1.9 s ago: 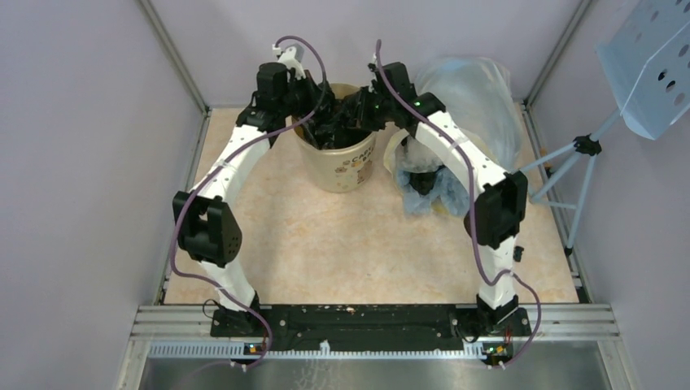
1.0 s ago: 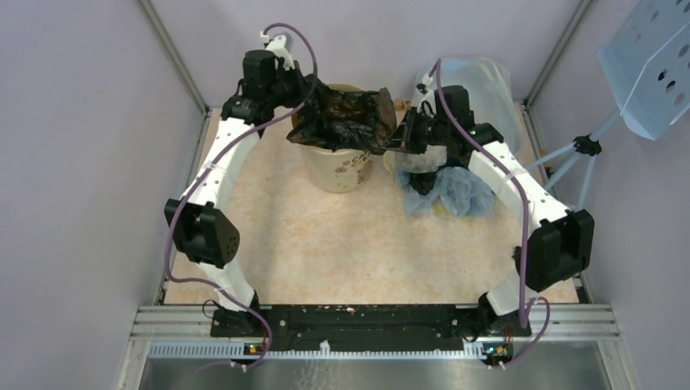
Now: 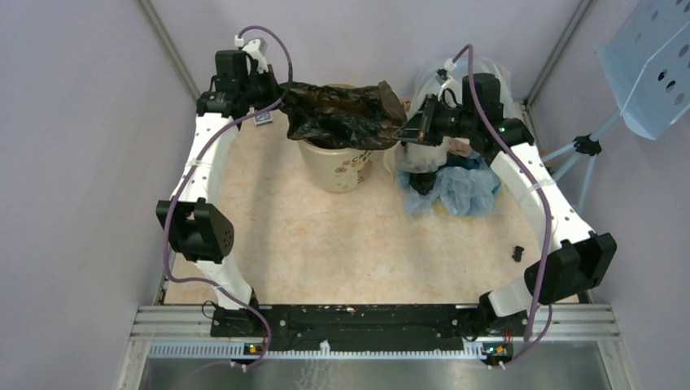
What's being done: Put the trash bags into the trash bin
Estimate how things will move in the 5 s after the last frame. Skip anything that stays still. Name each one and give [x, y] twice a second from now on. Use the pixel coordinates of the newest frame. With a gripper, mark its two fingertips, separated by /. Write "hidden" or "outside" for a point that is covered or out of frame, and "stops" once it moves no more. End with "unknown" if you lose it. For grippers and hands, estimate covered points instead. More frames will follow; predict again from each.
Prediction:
black trash bag: [344, 115] [342, 123] [341, 120] [340, 123] [338, 125] [337, 124] [332, 128] [330, 131] [329, 132] [328, 134] [322, 164]
beige trash bin: [336, 138] [336, 138] [336, 138] [336, 138] [336, 138] [336, 138] [336, 138] [336, 138] [336, 138] [336, 138] [332, 161]
robot's left gripper: [287, 99]/[287, 99] [285, 101]/[285, 101] [291, 114]/[291, 114] [286, 105]/[292, 103] [267, 111]/[289, 105] [286, 136]/[298, 131] [291, 138]/[291, 138] [291, 170]/[291, 170] [293, 164]/[293, 164] [296, 163]/[296, 163] [286, 167]/[286, 167]
robot's right gripper: [393, 136]/[393, 136] [383, 160]/[383, 160] [378, 141]/[383, 142] [379, 121]/[396, 122] [376, 134]/[393, 135] [377, 145]/[389, 147] [374, 144]/[381, 146] [375, 146]/[383, 147] [379, 119]/[394, 120] [370, 120]/[383, 121] [371, 159]/[375, 159]

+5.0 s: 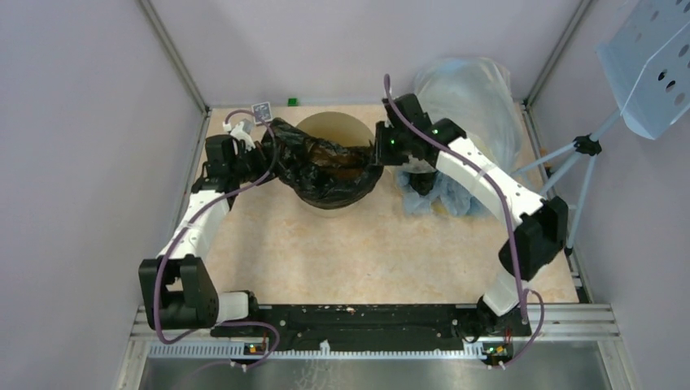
black trash bag: [321, 167] [319, 176] [324, 176] [325, 174] [332, 168] stops
beige trash bin: [332, 163] [337, 179] stops
robot's left gripper: [286, 168]/[286, 168] [288, 176]/[288, 176] [287, 179]/[287, 179] [288, 180]/[288, 180] [291, 180]/[291, 180] [292, 180]/[292, 180] [287, 170]/[287, 170] [292, 182]/[292, 182] [286, 172]/[286, 172] [251, 174]/[265, 165] [264, 158]/[275, 145]
robot's right gripper: [371, 163]/[375, 163] [362, 181]/[381, 182] [349, 159]/[363, 154] [345, 170]/[347, 169] [377, 136]/[377, 136] [394, 136]/[398, 136] [376, 125]/[383, 125] [377, 157]/[383, 157] [377, 132]/[389, 131] [394, 154]/[416, 152] [377, 201]/[392, 197]

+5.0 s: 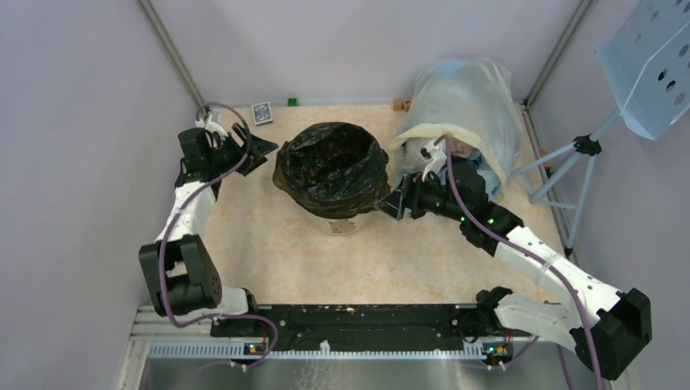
black trash bag: [332, 170] [332, 170] [332, 170] [334, 174] [335, 175] [338, 176] [339, 176] [342, 176] [349, 177] stops
robot's left gripper: [266, 157]/[276, 144] [278, 151]/[285, 136] [290, 146]/[290, 146] [294, 154]/[294, 154] [304, 163]/[304, 163] [286, 162]/[292, 155] [264, 159]/[275, 146] [284, 194]/[292, 181] [298, 198]/[307, 186] [298, 197]/[307, 186] [287, 191]/[300, 180]
robot's right gripper: [376, 203]/[391, 199] [369, 199]/[385, 195] [377, 197]/[377, 197] [379, 204]/[379, 204] [380, 209]/[380, 209] [383, 202]/[395, 199] [358, 145]/[358, 145] [339, 186]/[339, 186] [345, 207]/[345, 207] [344, 219]/[344, 219] [346, 207]/[346, 207]

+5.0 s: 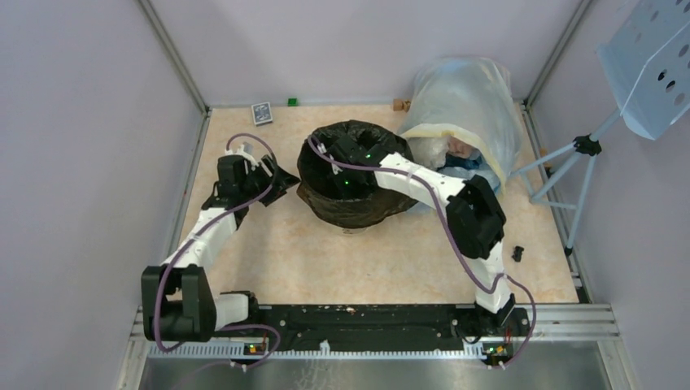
black trash bag: [354, 175] [355, 174] [355, 175] [355, 175] [355, 173] [356, 173] [351, 170] [323, 149] [296, 121] [284, 113] [297, 112]
beige trash bin: [348, 177] [348, 177] [348, 177] [349, 177] [349, 177] [348, 176] [342, 173] [318, 154] [293, 131] [282, 122] [293, 121]
robot's left gripper: [286, 190]/[299, 179] [271, 172]/[292, 161] [284, 153]/[307, 150] [294, 158]/[309, 157] [299, 158]/[317, 157] [299, 149]/[316, 149] [304, 148]/[305, 148] [272, 135]/[272, 135] [243, 121]/[243, 121] [231, 112]/[236, 111] [249, 113]/[263, 105]
robot's right gripper: [346, 206]/[346, 206] [359, 202]/[359, 202] [358, 203]/[358, 203] [357, 213]/[357, 213] [357, 216]/[357, 216] [355, 200]/[355, 200] [354, 177]/[358, 174] [374, 158]/[381, 154] [402, 197]/[412, 193] [420, 206]/[433, 205] [418, 206]/[440, 205]

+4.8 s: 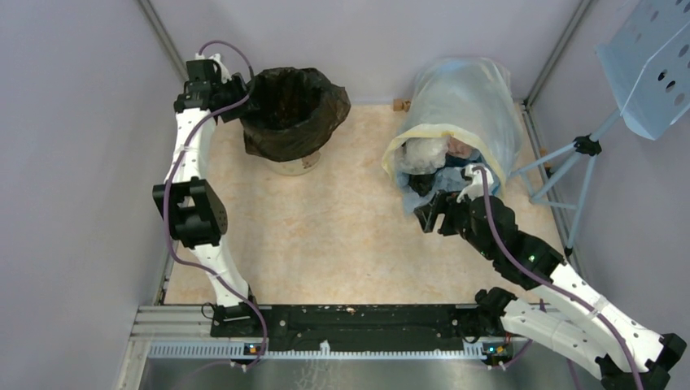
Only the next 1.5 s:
black trash bag: [292, 113] [308, 110] stops
beige trash bin: [288, 122] [305, 120] stops
robot's left gripper: [243, 113]/[259, 106] [259, 103]/[273, 93] [252, 148]/[275, 137] [272, 204]/[292, 194]
robot's right gripper: [416, 208]/[439, 206] [425, 208]/[447, 207] [426, 224]/[448, 224] [419, 218]/[449, 218]

